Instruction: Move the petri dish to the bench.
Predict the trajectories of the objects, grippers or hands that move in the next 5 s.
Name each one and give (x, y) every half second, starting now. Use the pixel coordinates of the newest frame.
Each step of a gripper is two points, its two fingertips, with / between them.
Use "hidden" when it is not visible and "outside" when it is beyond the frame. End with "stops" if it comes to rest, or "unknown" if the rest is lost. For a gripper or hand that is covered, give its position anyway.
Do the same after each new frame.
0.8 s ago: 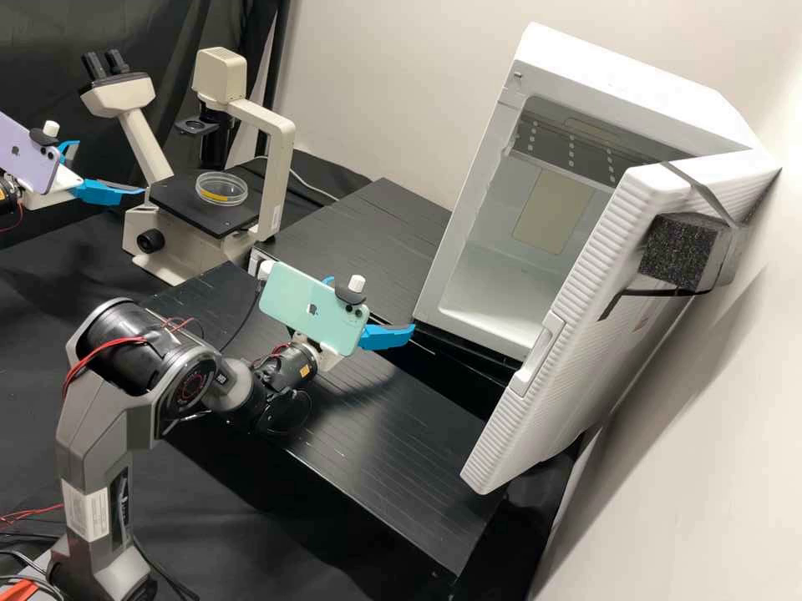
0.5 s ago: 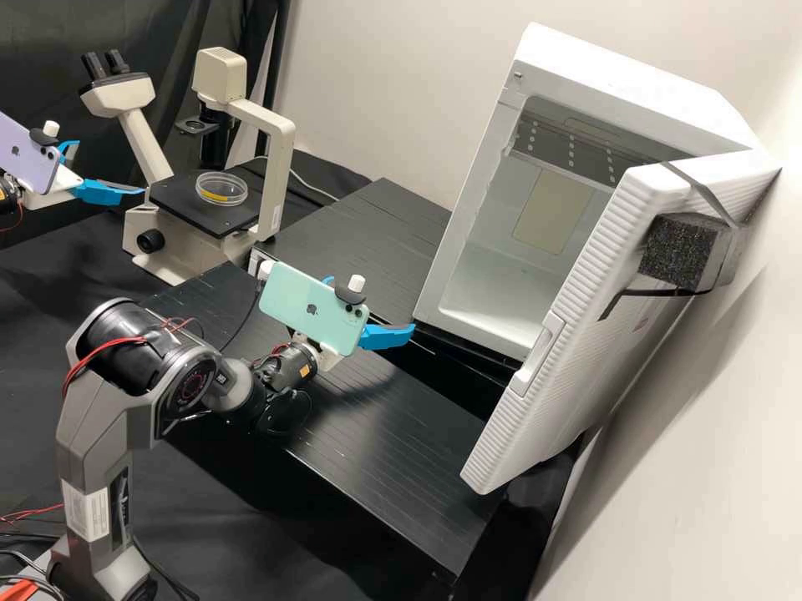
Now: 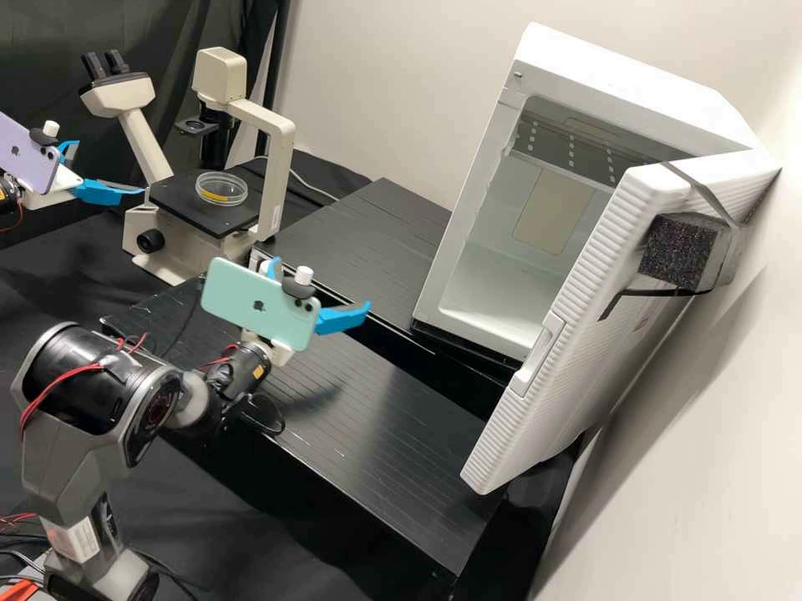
robot's right gripper: (369, 311)/(262, 259) (302, 231)/(181, 198) (262, 192)/(144, 172) (260, 196)/(152, 167) (251, 191)/(146, 159) (250, 200)/(149, 171) (259, 204)/(162, 173) (246, 198)/(186, 180) stops

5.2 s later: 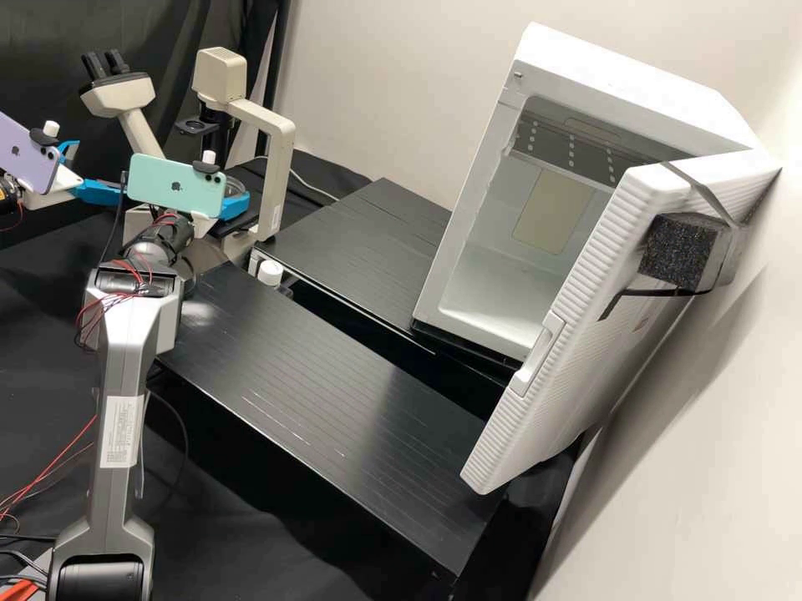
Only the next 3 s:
clear petri dish with yellow tape: (221, 192) (233, 205) (291, 260) (315, 301) (339, 342) (343, 352) (343, 352)
robot's right gripper: (246, 201)/(185, 183) (264, 207)/(200, 191) (322, 272)/(261, 249) (371, 353)/(314, 314) (380, 384)/(289, 321) (380, 384)/(289, 321) (383, 377)/(289, 302)

